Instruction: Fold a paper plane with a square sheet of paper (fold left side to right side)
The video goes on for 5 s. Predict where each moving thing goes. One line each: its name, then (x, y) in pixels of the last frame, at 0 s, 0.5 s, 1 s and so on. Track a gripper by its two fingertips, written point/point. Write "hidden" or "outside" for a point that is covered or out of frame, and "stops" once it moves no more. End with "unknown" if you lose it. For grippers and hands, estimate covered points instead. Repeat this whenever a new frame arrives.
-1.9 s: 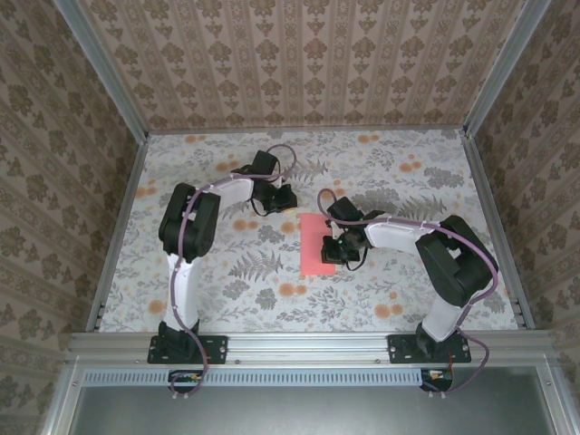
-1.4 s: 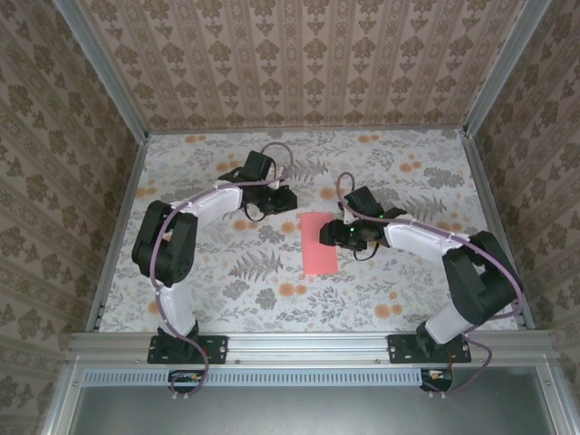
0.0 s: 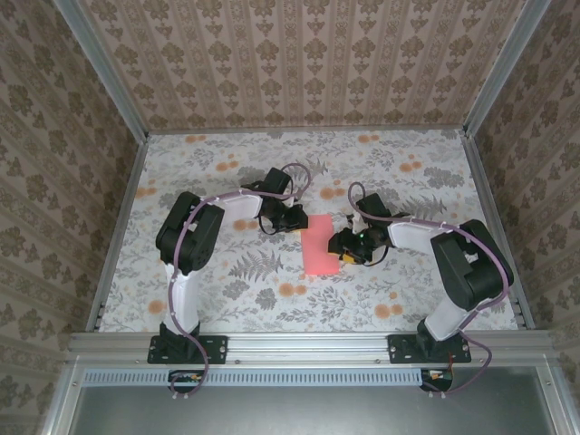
robot's left gripper: (304, 229)/(306, 228) (304, 229)/(306, 228) (301, 225)/(311, 224) (300, 224)/(315, 228) (315, 240)/(333, 256) (320, 247)/(340, 269) (319, 249)/(333, 265) (325, 258)/(327, 260) (325, 256)/(325, 256) (323, 255)/(324, 255) (318, 253)/(319, 253)
robot's right gripper: (328, 253)/(339, 258) (323, 247)/(332, 253) (322, 240)/(330, 246) (322, 229)/(327, 234) (323, 226)/(323, 226) (323, 226)/(323, 226) (324, 227)/(324, 227) (325, 230)/(325, 230) (325, 219)/(333, 225) (342, 226)/(346, 229) (335, 264)/(335, 264)

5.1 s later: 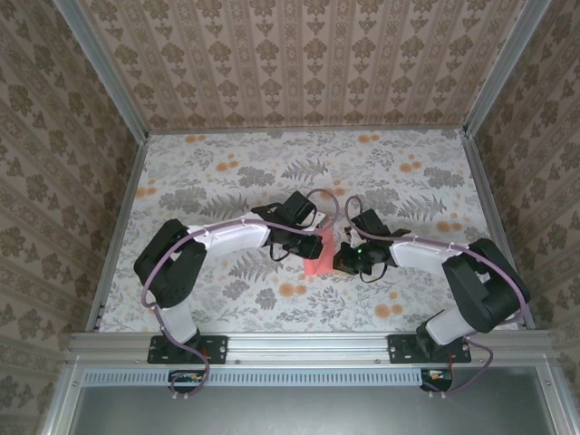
robot's left gripper: (317, 253)/(318, 253) (313, 251)/(314, 252) (309, 250)/(310, 251) stops

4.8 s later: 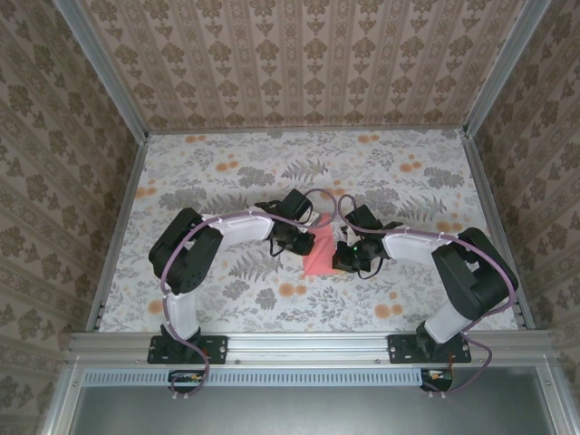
robot's left gripper: (306, 249)/(308, 250) (307, 250)/(308, 251) (307, 250)/(309, 251) (307, 250)/(309, 251) (307, 250)/(309, 251) (307, 250)/(310, 251) (305, 238)/(311, 241) (317, 263)/(323, 265) (315, 267)/(320, 268) (311, 268)/(316, 269) (310, 269)/(314, 270)
robot's right gripper: (334, 268)/(334, 268) (330, 252)/(330, 252) (319, 244)/(319, 244) (318, 245)/(318, 245) (321, 250)/(321, 250) stops

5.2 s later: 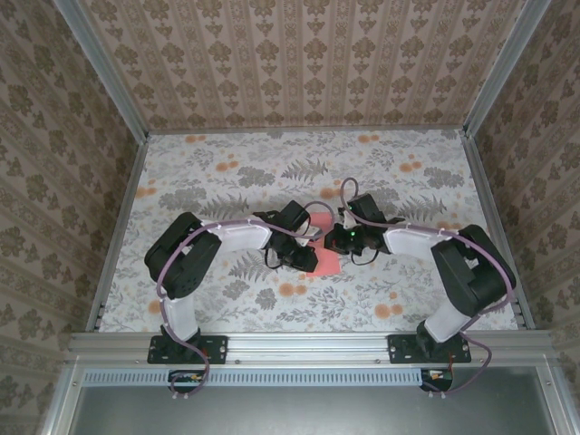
robot's right gripper: (324, 246)/(324, 246) (318, 256)/(318, 256) (318, 256)/(318, 256) (320, 256)/(320, 256) (326, 248)/(327, 248) (331, 243)/(331, 243) (339, 234)/(339, 234) (320, 247)/(320, 247) stops

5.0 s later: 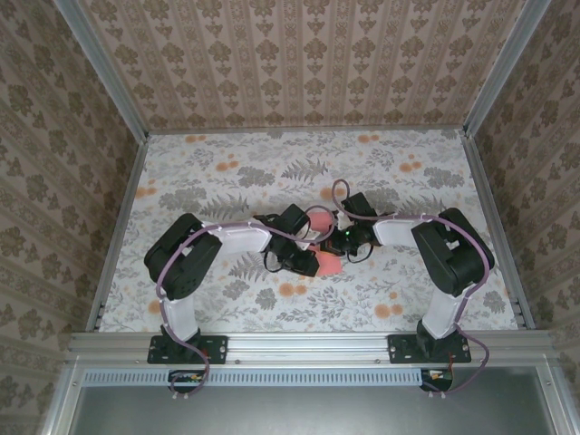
pink paper sheet: (321, 244) (320, 244) (320, 244) (320, 244) (320, 244) (320, 244) (320, 243) (320, 243) (320, 243) (321, 242) (322, 231)
robot's left gripper: (312, 274)/(315, 275) (309, 275)/(312, 276) (304, 269)/(308, 270) (306, 268)/(313, 270) (305, 268)/(312, 270) (305, 269)/(311, 270) (299, 265)/(308, 266) (297, 249)/(309, 248) (306, 245)/(310, 245) (306, 242)/(307, 242) (298, 241)/(305, 240)
robot's right gripper: (321, 250)/(321, 250) (321, 250)/(321, 250) (320, 250)/(320, 250) (320, 250)/(320, 250) (319, 253)/(319, 253) (314, 261)/(314, 261) (315, 260)/(315, 260) (321, 238)/(326, 240) (329, 242)/(340, 246) (321, 245)/(332, 251) (313, 245)/(314, 246)

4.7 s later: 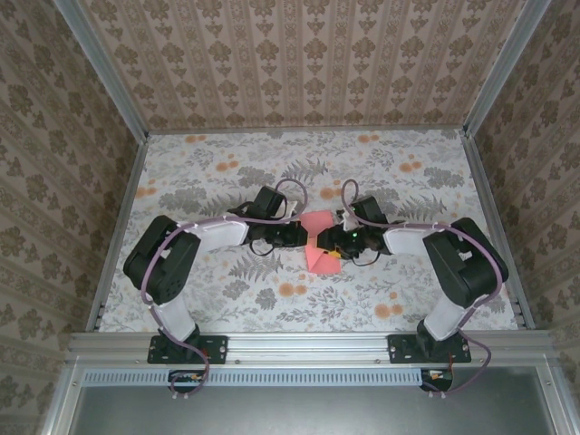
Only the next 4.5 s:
pink paper sheet: (321, 242) (322, 224) (322, 166) (308, 150) (308, 160) hidden hidden hidden hidden (300, 236)
robot's left gripper: (305, 242)/(307, 241) (282, 229)/(300, 225) (274, 193)/(287, 186) (297, 180)/(303, 174) (301, 175)/(302, 173) (299, 192)/(299, 192) (291, 220)/(291, 220) (280, 236)/(280, 236) (297, 245)/(303, 248) (308, 235)/(324, 240)
robot's right gripper: (315, 246)/(324, 251) (314, 239)/(314, 239) (319, 175)/(319, 175) (305, 161)/(305, 161) (303, 168)/(304, 168) (318, 179)/(325, 184) (374, 202)/(406, 210) (394, 208)/(428, 217) (388, 214)/(421, 223) (371, 222)/(398, 229)

